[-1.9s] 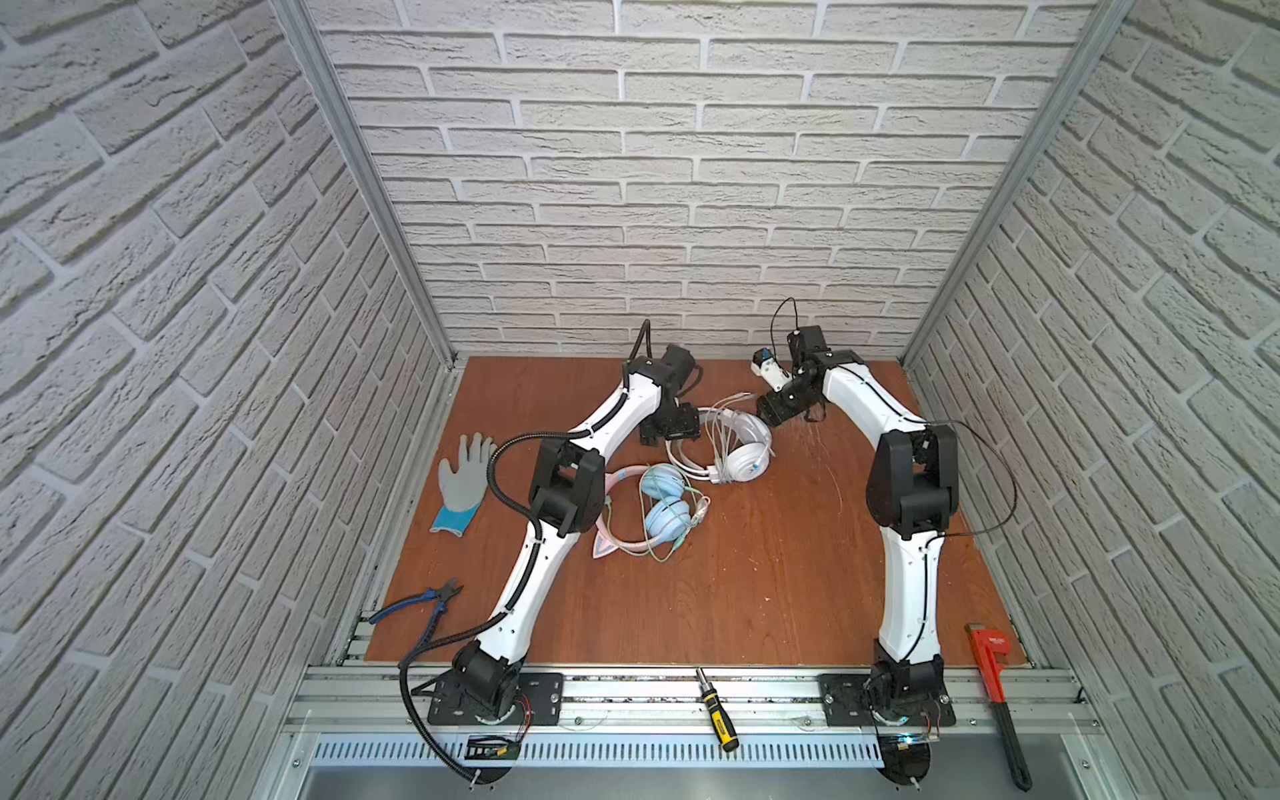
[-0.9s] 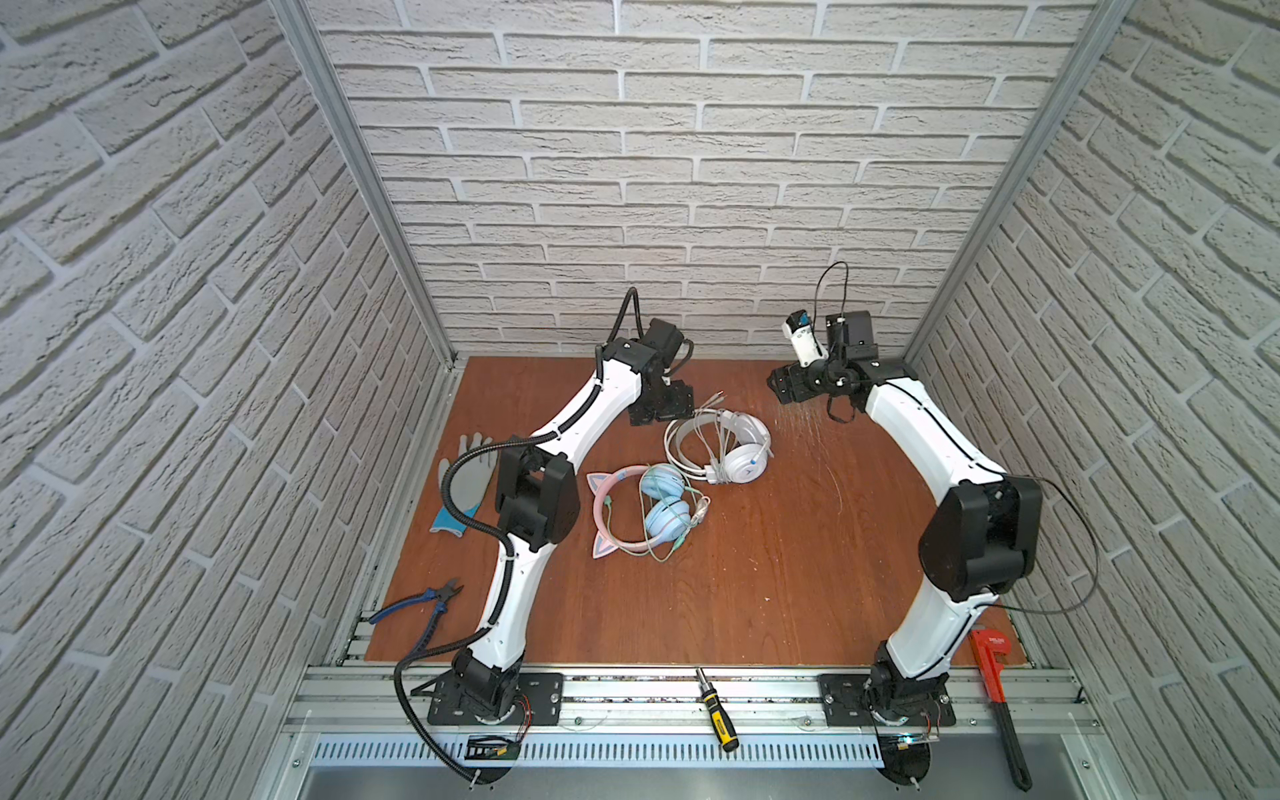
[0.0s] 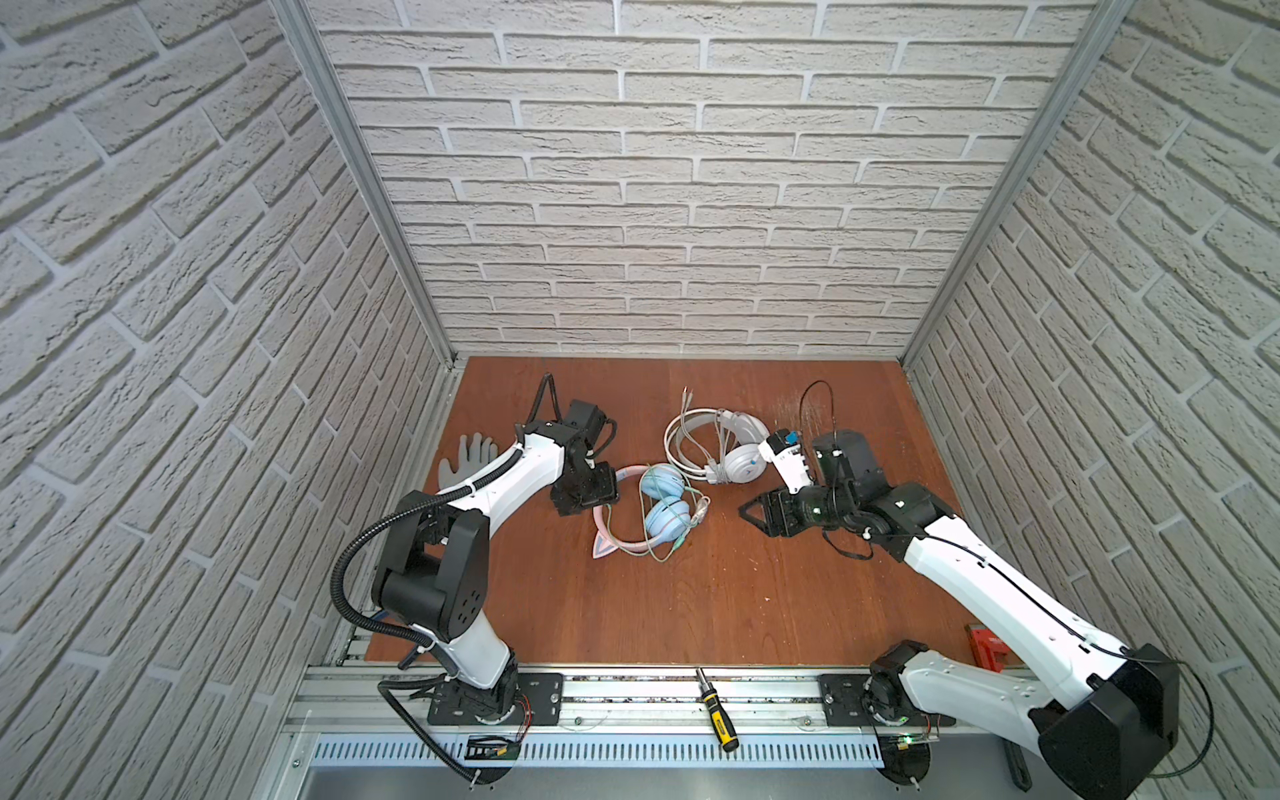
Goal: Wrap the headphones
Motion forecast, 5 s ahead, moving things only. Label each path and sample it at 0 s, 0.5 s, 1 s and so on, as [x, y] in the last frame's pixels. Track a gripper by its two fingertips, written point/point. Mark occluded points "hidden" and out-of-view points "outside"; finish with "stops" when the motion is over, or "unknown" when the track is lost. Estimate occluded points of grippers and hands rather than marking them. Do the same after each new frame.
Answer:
right gripper: [746, 526]/[740, 506] [700, 530]/[700, 516] [694, 524]/[697, 512] [685, 526]/[688, 516] [671, 531]/[674, 523] [663, 529]/[667, 522] [674, 499]/[677, 493] [685, 492]/[684, 483] [680, 488]/[678, 478] stops

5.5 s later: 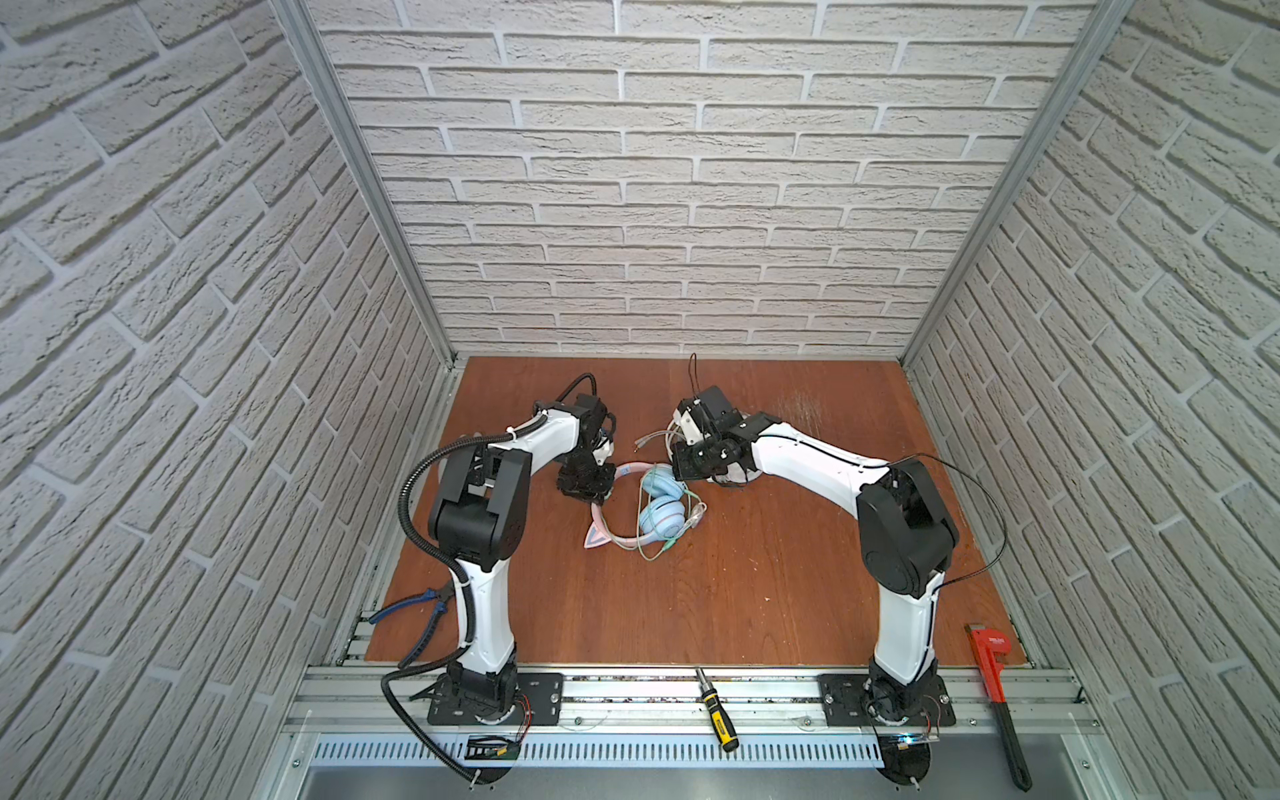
left gripper: [596, 498]/[606, 492] [596, 499]/[606, 492] [596, 500]/[607, 491] [602, 500]/[612, 478] [586, 480]/[591, 455] [539, 495]/[542, 464] [520, 493]/[518, 468] [528, 495]/[524, 470] stops
right gripper: [676, 478]/[674, 470] [677, 477]/[674, 466] [682, 464]/[675, 448] [698, 458]/[690, 436] [757, 486]/[750, 459] [825, 533]/[827, 503] [819, 518]/[823, 490] [816, 504]/[818, 476] [807, 500]/[810, 471] stops

